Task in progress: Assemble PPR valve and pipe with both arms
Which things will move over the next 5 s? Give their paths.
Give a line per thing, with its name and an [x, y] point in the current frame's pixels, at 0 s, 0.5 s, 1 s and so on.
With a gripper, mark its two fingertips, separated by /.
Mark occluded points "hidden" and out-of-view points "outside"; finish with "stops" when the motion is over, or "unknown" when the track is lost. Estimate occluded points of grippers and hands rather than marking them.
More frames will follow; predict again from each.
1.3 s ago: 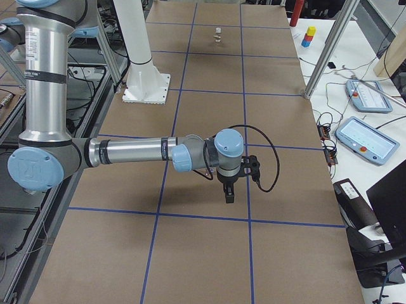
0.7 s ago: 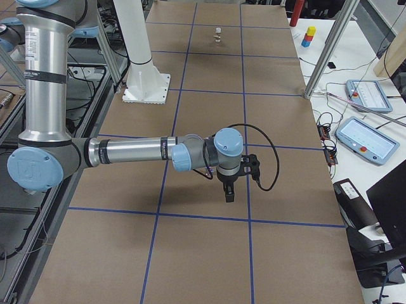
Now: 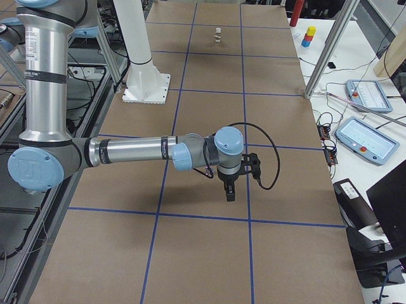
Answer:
white PPR valve: [218, 35] [218, 35] [218, 35] [218, 35] [218, 35] [218, 35] [217, 34] [216, 34] [221, 34] [226, 49] [229, 70]
robot's left gripper: outside outside/[220, 4] [220, 11]/[218, 16] [219, 20]/[216, 25] [219, 26]/[216, 32] [219, 28]/[216, 34] [218, 31]/[217, 34] [217, 30]/[216, 32] [220, 28]/[219, 30] [222, 40]/[222, 43] [227, 64]/[228, 68]
robot's right gripper: [227, 177]/[230, 197] [226, 177]/[230, 198] [225, 172]/[230, 192] [225, 168]/[231, 187] [225, 169]/[230, 187] [224, 169]/[229, 187] [224, 170]/[230, 188] [226, 170]/[232, 188] [229, 166]/[235, 184] stops

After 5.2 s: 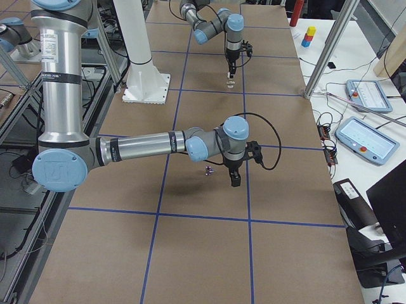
robot's left gripper: [230, 74]/[231, 78] [231, 82]/[232, 86] [232, 81]/[233, 85] [232, 81]/[233, 85] [232, 81]/[233, 85] [232, 81]/[233, 85] [232, 81]/[233, 85] [232, 81]/[233, 86] [233, 73]/[234, 79] [227, 51]/[229, 55] [228, 39]/[229, 43]
robot's right gripper: [229, 166]/[234, 184] [228, 167]/[234, 185] [228, 167]/[234, 185] [228, 167]/[233, 185] [228, 167]/[233, 185] [228, 168]/[233, 185] [228, 168]/[233, 186] [228, 167]/[233, 185] [228, 167]/[233, 185] [225, 161]/[227, 179] [213, 156]/[214, 172]

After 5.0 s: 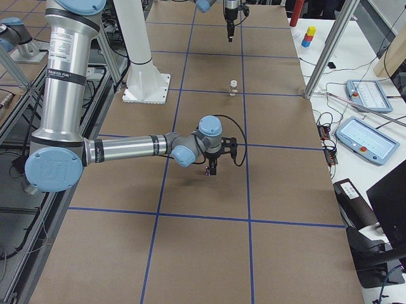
small metal pipe fitting: [209, 170] [209, 170] [209, 170] [213, 166] [223, 154] [234, 141] [236, 121] [236, 99] [237, 78] stops
robot's left gripper: [228, 39]/[229, 43] [230, 33]/[230, 37] [230, 33]/[230, 37] [229, 33]/[230, 37] [229, 33]/[230, 37] [229, 31]/[229, 35] stops
robot's right gripper: [214, 156]/[214, 172] [208, 160]/[209, 174] [206, 164]/[207, 176] [207, 167]/[207, 172] [211, 163]/[211, 168] [229, 140]/[230, 145] [243, 96]/[242, 100] [243, 74]/[242, 77] [236, 74]/[235, 77] [235, 75]/[233, 78] [233, 76]/[232, 79]

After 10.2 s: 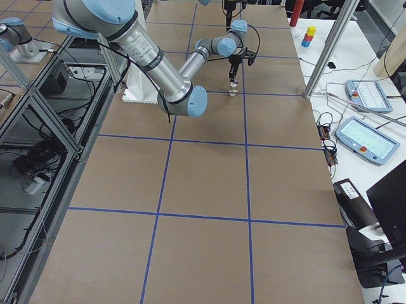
robot's left gripper: [227, 28]/[227, 32] [227, 28]/[227, 32] [227, 28]/[227, 32] [228, 26]/[228, 30] [231, 12]/[229, 18] [229, 2]/[227, 7] outside/[226, 1] outside/[226, 1] outside/[226, 1] outside outside
robot's right gripper: [233, 78]/[232, 82] [234, 78]/[232, 82] [234, 71]/[231, 79] [233, 78]/[230, 89] [234, 110]/[233, 123] [232, 144]/[233, 161] [228, 160]/[228, 180] [226, 164]/[226, 185] [226, 167]/[225, 188] [224, 170]/[223, 191] [224, 170]/[223, 191]

